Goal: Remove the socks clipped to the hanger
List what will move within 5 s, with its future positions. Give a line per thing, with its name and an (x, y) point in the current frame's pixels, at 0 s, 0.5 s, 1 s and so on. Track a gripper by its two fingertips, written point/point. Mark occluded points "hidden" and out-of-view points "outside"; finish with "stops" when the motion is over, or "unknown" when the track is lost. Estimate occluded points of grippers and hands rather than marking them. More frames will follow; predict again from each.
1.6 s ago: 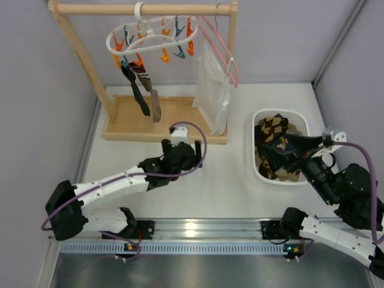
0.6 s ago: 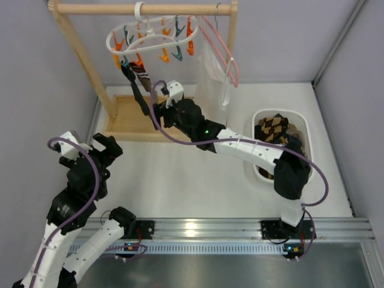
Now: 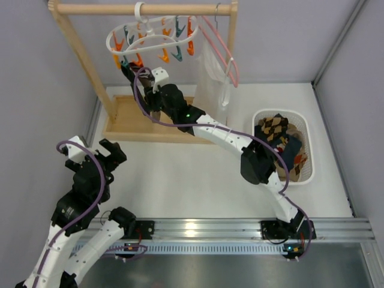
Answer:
brown sock with striped cuff: (149, 91) (153, 93) (157, 95) (159, 100) (157, 104) (154, 110) (158, 120) (205, 129) (252, 139) (270, 136) (271, 134)
robot's left gripper: (94, 156)/(116, 143) (91, 145)/(112, 132) (105, 93)/(131, 82) (123, 71)/(150, 63) (125, 64)/(146, 58) (130, 62)/(146, 58) (134, 58)/(139, 57) (126, 76)/(150, 70) (113, 120)/(137, 113) (106, 150)/(130, 143) (104, 153)/(128, 146)
robot's right gripper: (145, 98)/(154, 94) (154, 109)/(155, 109) (159, 110)/(160, 110) (161, 118)/(162, 118) (158, 125)/(159, 125) (157, 127)/(157, 127) (158, 135)/(158, 135) (201, 139)/(202, 139) (260, 135)/(261, 135) (282, 134)/(282, 135) (274, 141)/(281, 143)

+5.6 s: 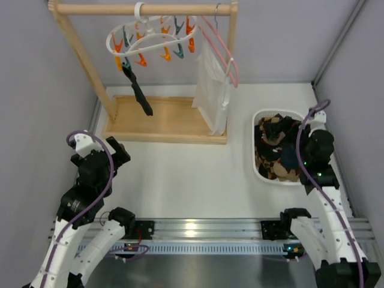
black sock: (137, 91) (136, 91) (137, 91) (136, 92) (137, 93) (141, 99) (145, 100) (144, 102) (141, 101) (138, 100) (135, 101)
robot's left gripper: (99, 156)/(121, 145) (95, 158)/(117, 146) (97, 158)/(118, 146) (99, 157)/(120, 146) (98, 154)/(120, 143) (88, 86)/(115, 74) (113, 69)/(139, 61) (117, 70)/(141, 63) (117, 73)/(141, 67) (120, 74)/(142, 69) (123, 72)/(141, 68)
robot's right gripper: (264, 123)/(282, 127) (178, 142)/(195, 131) (139, 115)/(156, 106) (138, 110)/(145, 105) (146, 111)/(147, 111) (150, 116)/(151, 115) (151, 119)/(151, 119) (147, 119)/(147, 119) (137, 123)/(138, 123) (133, 125)/(134, 124) (131, 132)/(132, 131)

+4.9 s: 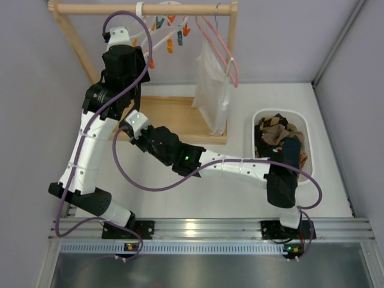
brown sock with striped cuff: (278, 134) (278, 134) (278, 134) (278, 134) (278, 134) (278, 134) (278, 134) (278, 134) (274, 133) (270, 130) (269, 129)
black sock: (135, 101) (132, 102) (131, 102) (130, 103) (127, 107) (147, 151) (196, 149) (269, 137) (284, 137) (280, 136) (279, 134)
white laundry basket: (283, 146) (283, 146) (283, 146) (283, 146) (283, 146) (283, 146) (283, 146) (283, 146) (283, 146) (280, 142) (278, 140)
robot's left gripper: (124, 72)/(141, 68) (121, 72)/(139, 68) (124, 71)/(142, 68) (126, 71)/(142, 67) (129, 68)/(135, 67) (128, 69)/(138, 68) (114, 99)/(139, 92) (115, 144)/(139, 139) (121, 154)/(144, 150) stops
robot's right gripper: (132, 130)/(132, 129) (125, 131)/(126, 131) (125, 132)/(125, 132) (124, 133)/(125, 132) (124, 133)/(124, 132) (138, 150)/(139, 149) (199, 145)/(199, 144) (272, 131)/(273, 132) (286, 136)/(287, 136) (271, 143)/(274, 144) (266, 136)/(279, 138)

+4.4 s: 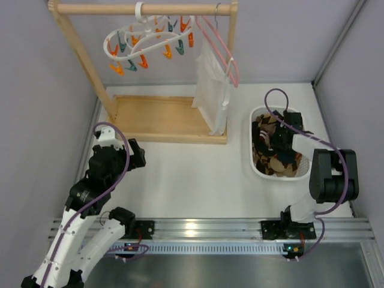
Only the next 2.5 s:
robot's right gripper: (273, 144)/(276, 145) (266, 138)/(277, 140) (270, 124)/(292, 127) (280, 140)/(307, 139) (286, 148)/(314, 147) (285, 150)/(313, 148)

